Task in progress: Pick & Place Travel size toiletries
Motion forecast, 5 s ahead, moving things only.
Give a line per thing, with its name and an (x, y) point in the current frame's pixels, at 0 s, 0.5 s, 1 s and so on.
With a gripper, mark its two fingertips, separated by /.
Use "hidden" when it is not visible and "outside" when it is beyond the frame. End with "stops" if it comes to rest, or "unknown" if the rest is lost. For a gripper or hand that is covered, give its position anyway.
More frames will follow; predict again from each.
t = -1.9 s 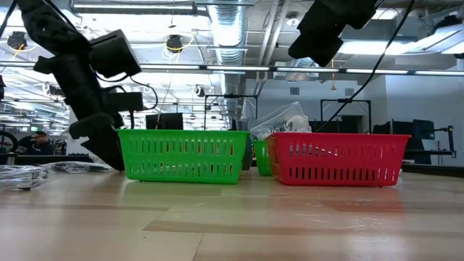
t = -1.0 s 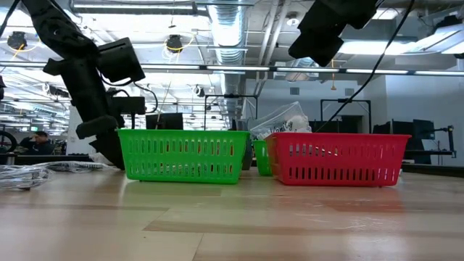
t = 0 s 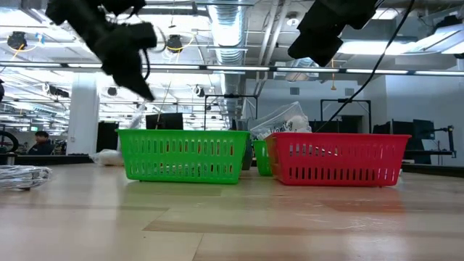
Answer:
clear packet with dark toiletry item: (133, 127) (164, 115) (183, 114) (181, 132) (179, 153) (178, 170) stops
robot's left gripper: (152, 100)/(152, 100) (182, 62)/(182, 62) (196, 84)/(196, 84) (202, 94)/(202, 94) (196, 87)/(197, 84) (146, 70)/(143, 62) (102, 75)/(98, 65) (43, 115)/(36, 105) (26, 154)/(20, 149) (33, 160)/(28, 156) (13, 204)/(4, 205)
robot's right gripper: (301, 33)/(292, 54) (301, 33)/(292, 54) (302, 33)/(292, 54) (303, 34)/(293, 55) (303, 34)/(293, 55) (302, 33)/(293, 55) (307, 38)/(298, 59) (311, 45)/(301, 64) (308, 48)/(298, 66) stops

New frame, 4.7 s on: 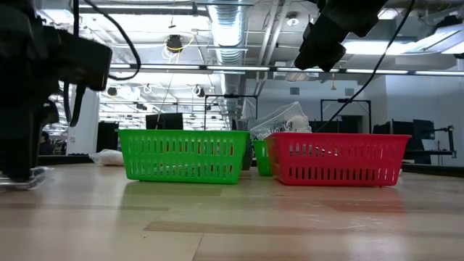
plastic-wrapped white toiletry kit: (18, 178) (19, 179) (25, 171) (81, 104) (137, 76) (182, 86) (178, 112) (185, 167) stops
robot's left gripper: (26, 181)/(19, 179) (12, 204)/(6, 205) (26, 192)/(21, 192) (108, 94)/(106, 91) (187, 68)/(188, 66) (201, 78)/(202, 76) (196, 99)/(199, 97) (199, 101)/(202, 98) (187, 94)/(186, 87) (90, 55)/(77, 33) outside

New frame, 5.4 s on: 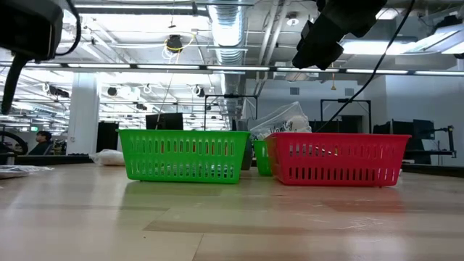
long clear toiletry packet: hidden hidden hidden hidden hidden (15, 150) (88, 70) (170, 81) (188, 98) (190, 108) (190, 162)
robot's left gripper: outside outside outside outside outside outside (107, 65)/(107, 64) (173, 78)/(173, 78) (191, 95)/(191, 94) (194, 104)/(194, 103) (198, 106)/(200, 103)
robot's right gripper: (306, 47)/(296, 65) (306, 47)/(296, 65) (306, 47)/(296, 65) (306, 47)/(296, 65) (305, 46)/(295, 64) (305, 46)/(295, 64) (303, 43)/(293, 61) (302, 41)/(292, 60) stops

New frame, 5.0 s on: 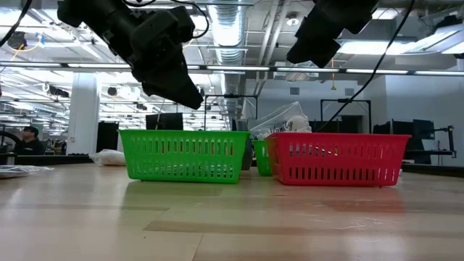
robot's left gripper: (198, 106)/(200, 103) (203, 100)/(206, 96) (207, 98)/(209, 95) (209, 87)/(211, 83) (209, 86)/(211, 82) (209, 86)/(211, 82) (209, 86)/(211, 81) (210, 85)/(212, 81) (210, 85)/(212, 81) (211, 83)/(214, 79) (218, 74)/(220, 69)
robot's right gripper: (299, 41)/(290, 60) (283, 89)/(287, 95) (306, 96)/(311, 98) (352, 116)/(358, 116) (376, 146)/(383, 144) (382, 165)/(390, 164) (379, 175)/(387, 175) (386, 179)/(393, 179) (386, 176)/(386, 176) (356, 145)/(356, 145) (308, 88)/(309, 89)

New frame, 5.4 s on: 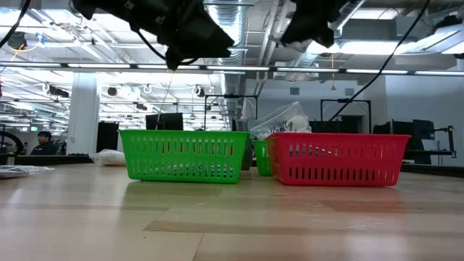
small flat white packet: (296, 44) hidden hidden hidden hidden hidden hidden (180, 44) (175, 90) (174, 100) (174, 156)
robot's left gripper: (229, 54)/(232, 46) (241, 16)/(243, 5) outside outside outside outside (230, 8)/(229, 7) (184, 67)/(184, 67) (170, 117)/(170, 116) (172, 126)/(172, 126) (173, 126)/(174, 123)
robot's right gripper: (283, 45)/(283, 46) outside outside outside outside outside outside outside (255, 1)/(255, 8) outside/(262, 6) outside/(262, 6)

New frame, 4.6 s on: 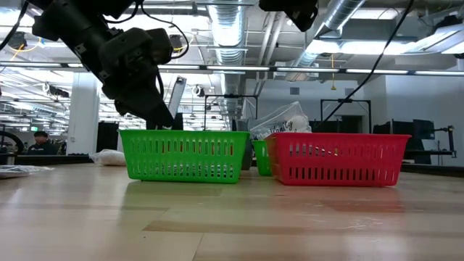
small flat white packet: (175, 100) (174, 157) stops
bag of white cotton items: (110, 157) (110, 157) (110, 157) (110, 157) (110, 157) (110, 157) (110, 157) (110, 157) (112, 157) (116, 153) (140, 125)
robot's left gripper: (172, 126)/(173, 125) (174, 125)/(175, 123) (174, 98)/(176, 96) (136, 114)/(139, 115) (122, 126)/(125, 127) (102, 137)/(112, 142) (102, 140)/(115, 146) (101, 153)/(114, 161) (106, 161)/(107, 161) (110, 155)/(110, 155) (128, 121)/(128, 121)
robot's right gripper: outside/(262, 6) outside/(262, 6) (255, 25)/(254, 32) (250, 25)/(249, 32) (249, 23)/(248, 30) (247, 21)/(246, 28) (246, 20)/(246, 27) (247, 20)/(246, 27) (247, 20)/(246, 27) (246, 21)/(246, 28) (245, 24)/(245, 31)

